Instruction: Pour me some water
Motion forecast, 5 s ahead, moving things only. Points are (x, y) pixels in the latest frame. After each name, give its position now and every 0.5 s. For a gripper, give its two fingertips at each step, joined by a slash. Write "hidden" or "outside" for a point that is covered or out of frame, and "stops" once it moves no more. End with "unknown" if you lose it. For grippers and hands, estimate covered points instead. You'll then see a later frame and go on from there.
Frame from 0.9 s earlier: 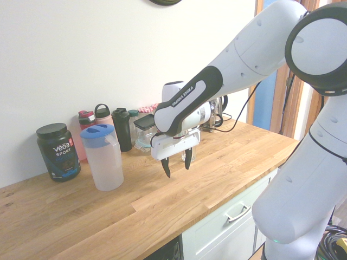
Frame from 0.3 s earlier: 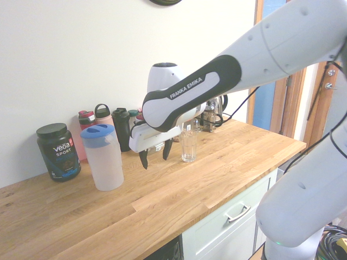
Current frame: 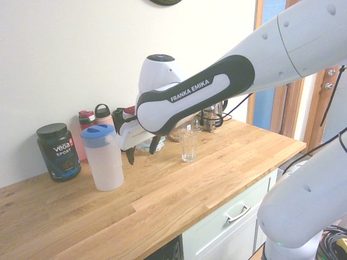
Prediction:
translucent pitcher with blue lid: (102, 157) (103, 157) (103, 156) (103, 156) (103, 156) (115, 149) (157, 145) (200, 137) (211, 130) (219, 122) (215, 121)
robot gripper: (132, 165)/(152, 154) (115, 157)/(134, 146) (108, 153)/(128, 142) (107, 151)/(122, 142) (109, 149)/(116, 145) (123, 140)/(128, 137) (168, 133)/(172, 131) (214, 124)/(217, 126) (222, 115)/(223, 116) (228, 107)/(226, 105) (221, 111)/(219, 109)

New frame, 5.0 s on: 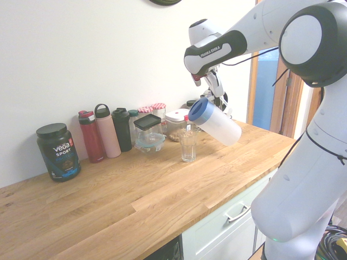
translucent pitcher with blue lid: (215, 121) (221, 122) (220, 122) (221, 119) (225, 109) (227, 111) (208, 123) (152, 130) (120, 141) (107, 151) (109, 156)
robot gripper: (221, 111)/(219, 109) (223, 111)/(221, 109) (223, 111)/(220, 109) (226, 106)/(224, 105) (235, 94)/(236, 93) (241, 97)/(244, 95) (224, 113)/(229, 111) (167, 125)/(172, 123) (126, 136)/(131, 133) (111, 146)/(115, 143) (113, 151)/(118, 149)

